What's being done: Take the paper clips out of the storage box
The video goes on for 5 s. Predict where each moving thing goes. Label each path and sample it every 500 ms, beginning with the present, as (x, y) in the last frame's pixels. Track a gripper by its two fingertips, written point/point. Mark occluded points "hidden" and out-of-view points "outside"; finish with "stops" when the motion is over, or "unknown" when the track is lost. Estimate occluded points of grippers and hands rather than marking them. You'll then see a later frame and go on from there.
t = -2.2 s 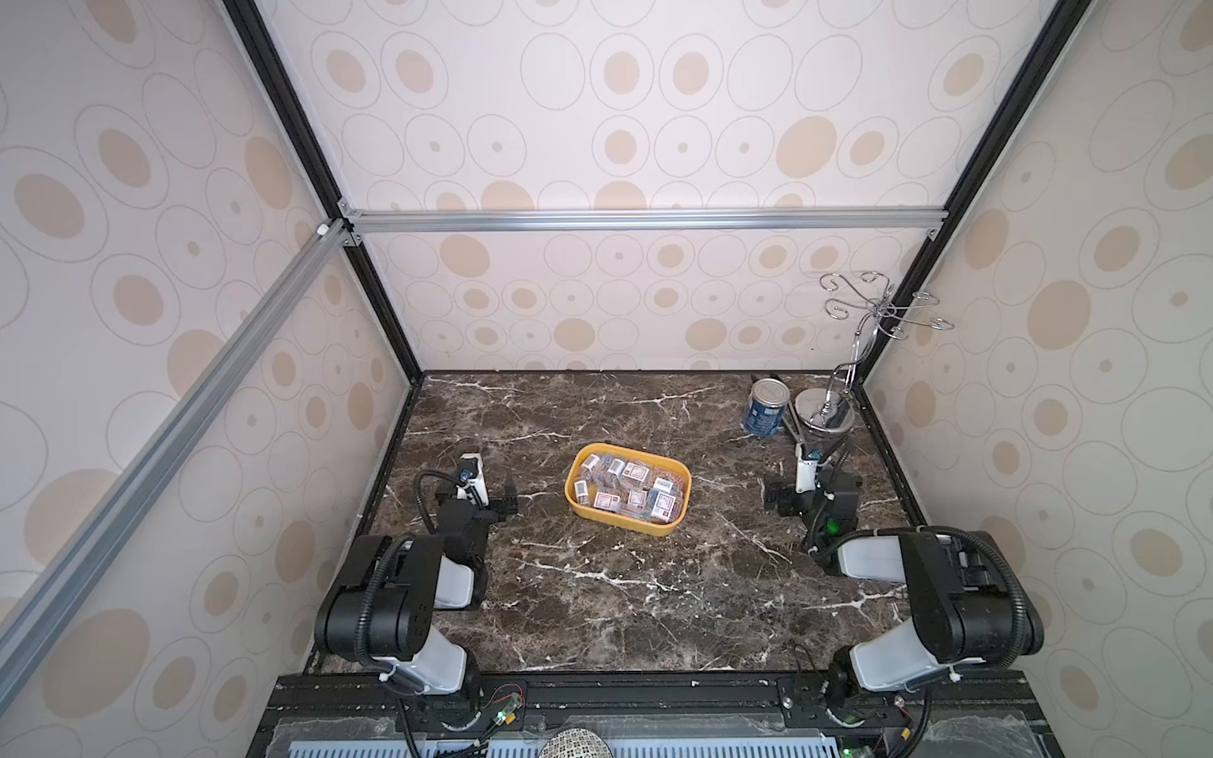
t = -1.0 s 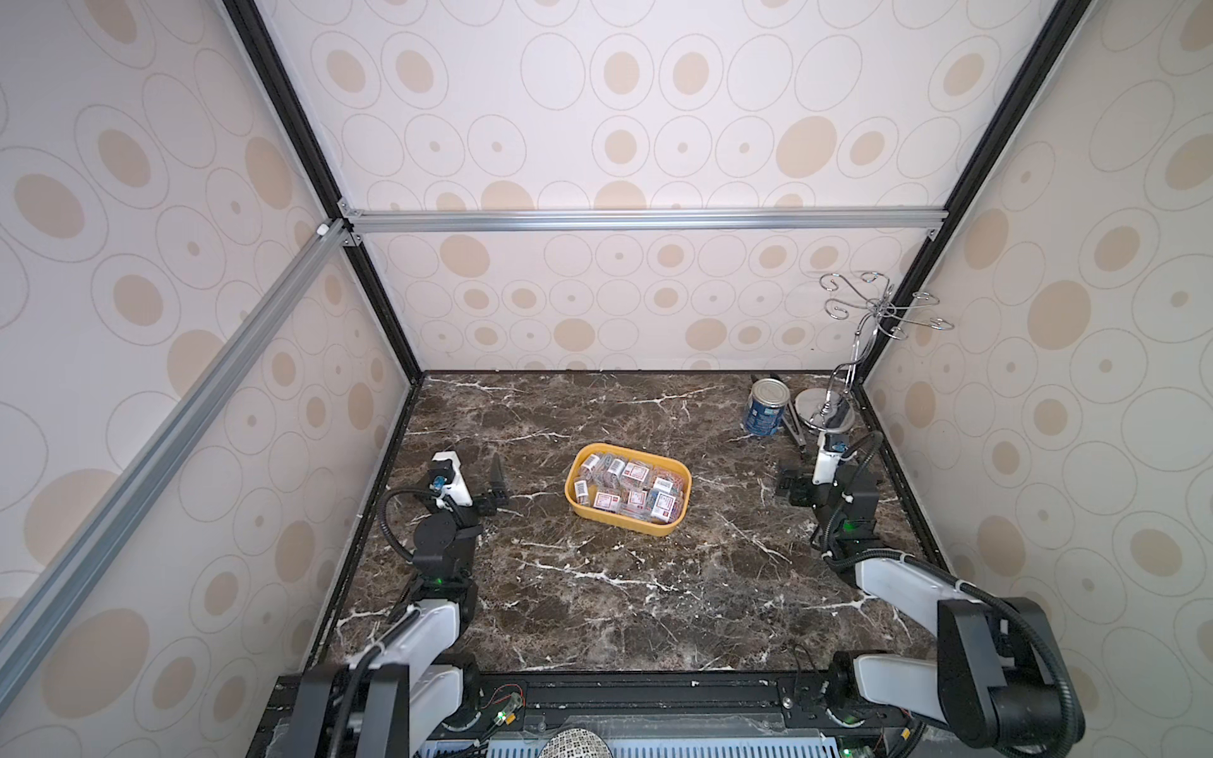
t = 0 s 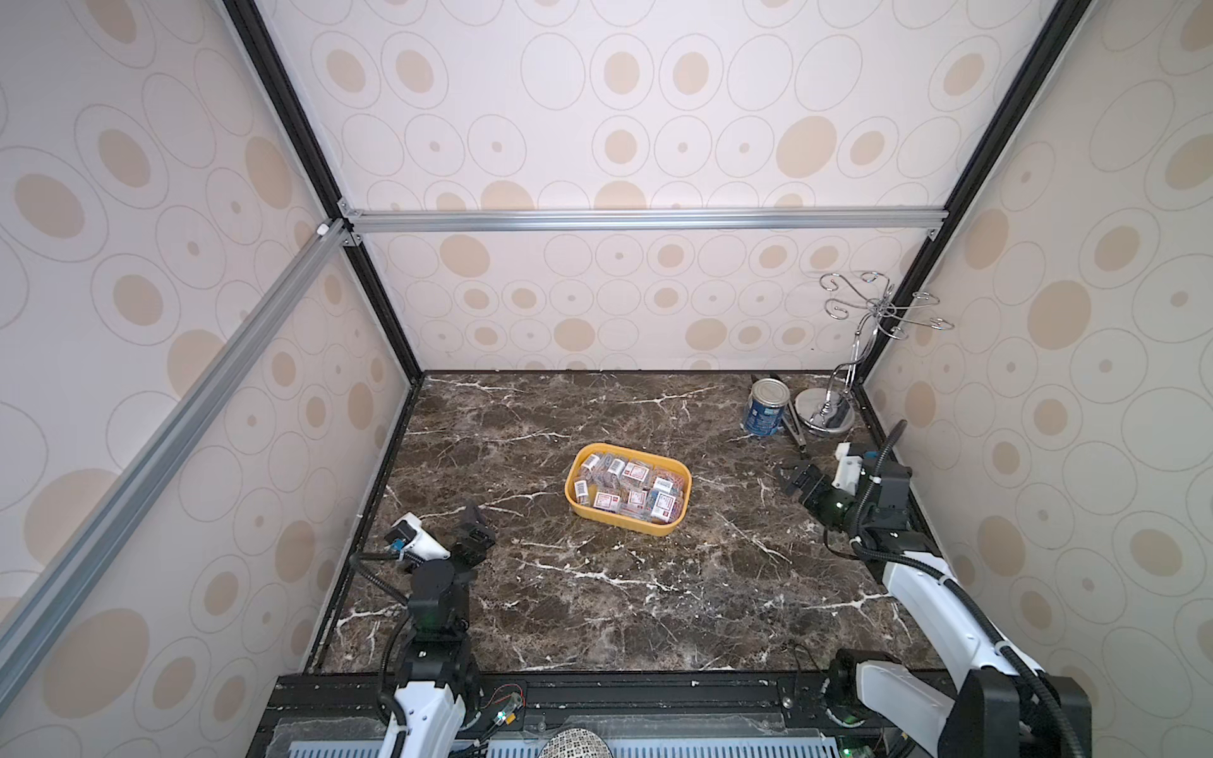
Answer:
right gripper: (787, 489)/(802, 464) (728, 496)/(735, 471) (670, 503)/(667, 478) (644, 505)/(639, 480) (640, 502)/(636, 475) (639, 493)/(636, 467) (639, 482)/(635, 458) stops

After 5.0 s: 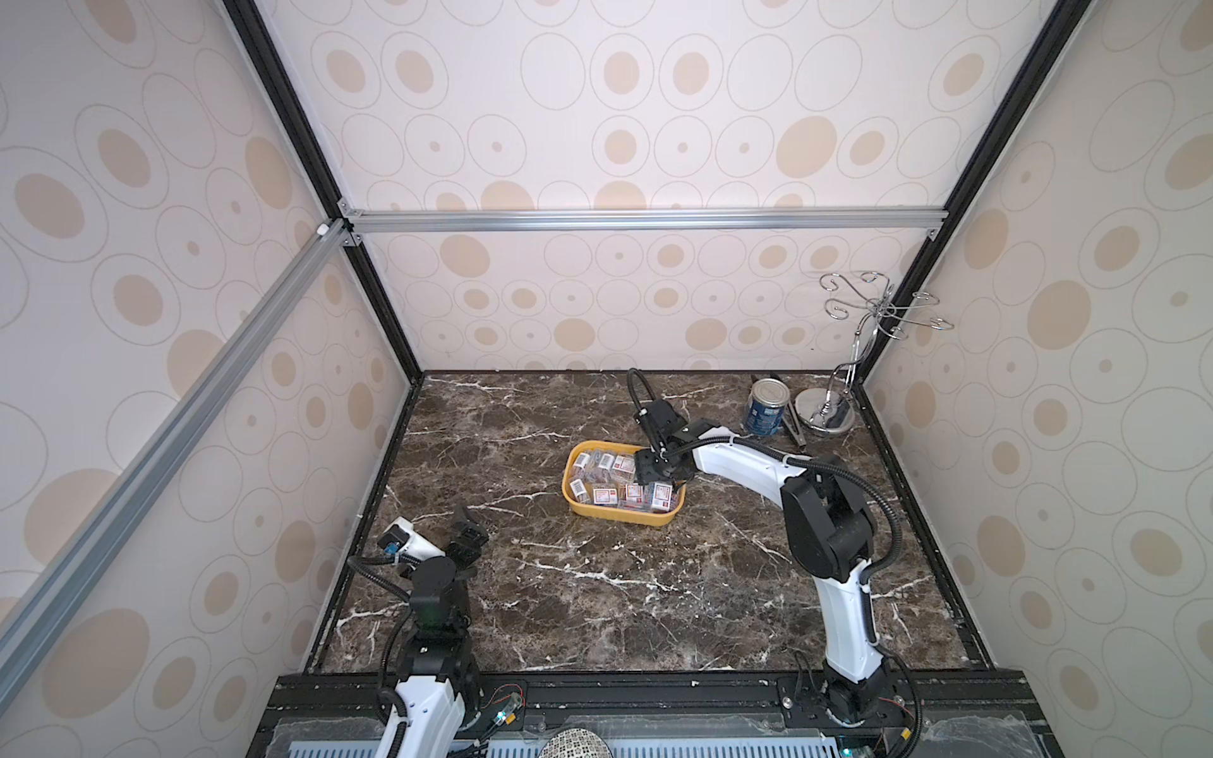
left gripper: (464, 510)/(487, 536) (464, 510)/(487, 536) (464, 510)/(487, 536) (464, 510)/(487, 536) (487, 499)/(504, 527) (517, 485)/(527, 515) (558, 481)/(563, 511) (599, 478)/(599, 506) (651, 486)/(647, 514) (682, 490)/(676, 518) (677, 487)/(671, 515)
right gripper: (641, 483)/(637, 459) (648, 482)/(645, 458) (680, 488)/(679, 462) (751, 513)/(754, 486) (755, 519)/(759, 493) (751, 519)/(754, 493) (757, 519)/(762, 491) stops

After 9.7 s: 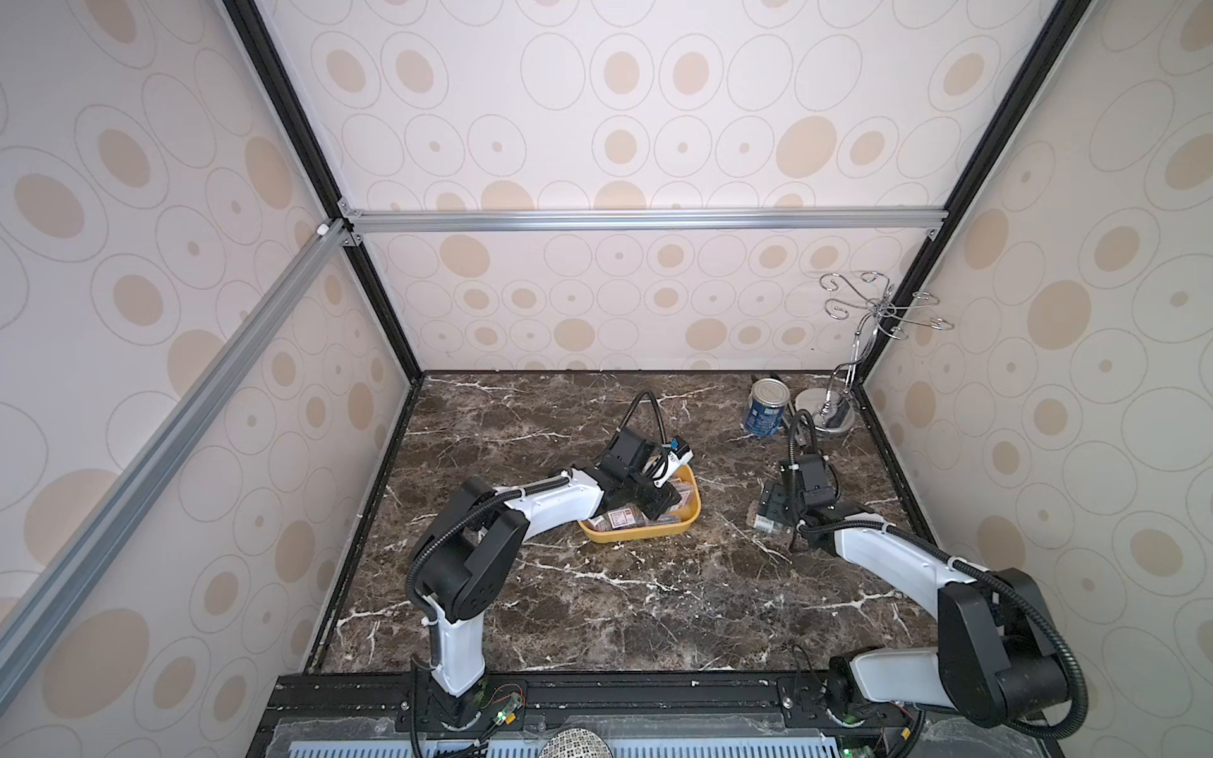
clear paper clip box 2: (673, 495) (638, 462) (529, 479) (504, 504) (510, 496) (527, 498) stops
left gripper: (680, 495)/(663, 512) (641, 467)/(629, 486) (532, 481)/(532, 507) (500, 498)/(508, 519) (506, 489)/(512, 510) (525, 489)/(529, 510) (517, 489)/(524, 514) (509, 489)/(520, 519) stops
right gripper: (762, 514)/(768, 485) (762, 514)/(768, 485) (762, 514)/(768, 485) (762, 514)/(768, 485) (762, 514)/(768, 485) (762, 514)/(768, 485) (736, 508)/(738, 479) (709, 502)/(708, 472) (670, 498)/(666, 469) (633, 498)/(629, 470) (628, 498)/(623, 471)

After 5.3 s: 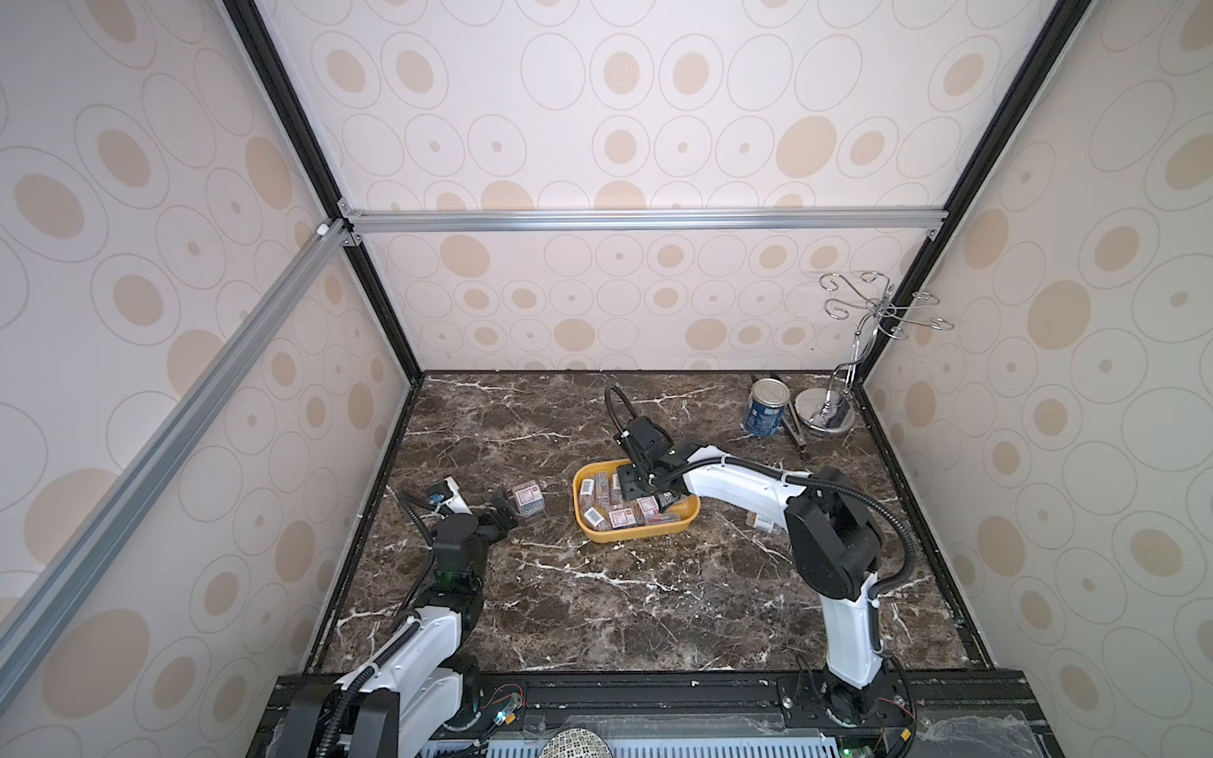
right gripper: (625, 498)/(620, 472) (629, 500)/(623, 475) (628, 501)/(624, 477) (639, 502)/(634, 477) (669, 503)/(665, 476) (734, 507)/(736, 479) (755, 499)/(759, 474) stops

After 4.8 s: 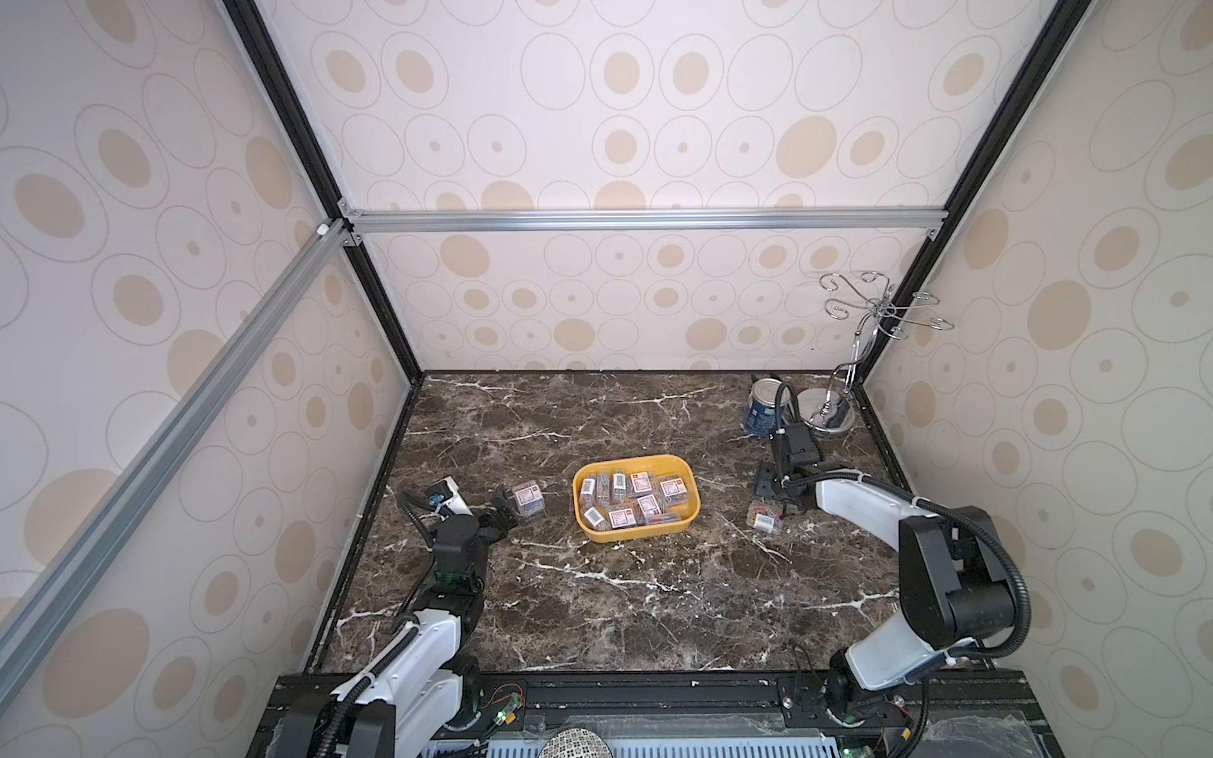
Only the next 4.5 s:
left gripper: (502, 491)/(517, 521) (553, 462)/(565, 495) (644, 481)/(646, 504) (643, 489)/(654, 506) (632, 495)/(648, 511) (629, 498)/(645, 513) (631, 495)/(646, 511) (624, 487)/(639, 502) (579, 482)/(594, 496) (536, 479)/(552, 493)

